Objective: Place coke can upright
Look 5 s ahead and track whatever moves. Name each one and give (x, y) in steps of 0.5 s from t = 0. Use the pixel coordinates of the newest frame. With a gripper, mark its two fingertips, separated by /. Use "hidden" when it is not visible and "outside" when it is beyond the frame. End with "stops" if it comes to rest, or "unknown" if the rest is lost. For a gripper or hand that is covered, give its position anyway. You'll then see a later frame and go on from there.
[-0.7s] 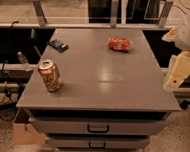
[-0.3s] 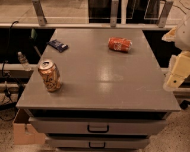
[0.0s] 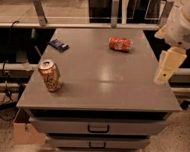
red coke can: (120, 44) (120, 44) (120, 44) (120, 44) (120, 44) (120, 44) (120, 44) (122, 46) (124, 41) (125, 35) (123, 35)
robot gripper: (159, 82)/(156, 35) (138, 66)/(140, 27) (132, 61)/(134, 24) (123, 54)/(128, 23) (117, 52)/(122, 25) (111, 52)/(117, 28) (106, 53)/(111, 32) (108, 51)/(113, 38) (110, 44)/(114, 33) (109, 36)/(114, 26) (108, 33)/(113, 24)

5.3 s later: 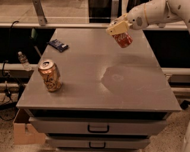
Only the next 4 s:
red coke can: (121, 35) (120, 37) (120, 44) (120, 47) (121, 50) stops
robot gripper: (108, 31)/(112, 23) (110, 33)/(113, 25) (112, 39)/(114, 31) (114, 42)/(116, 34) (115, 45)/(117, 37) (115, 46)/(117, 36) (115, 50)/(118, 34) (123, 52)/(127, 32) (138, 52)/(145, 30)

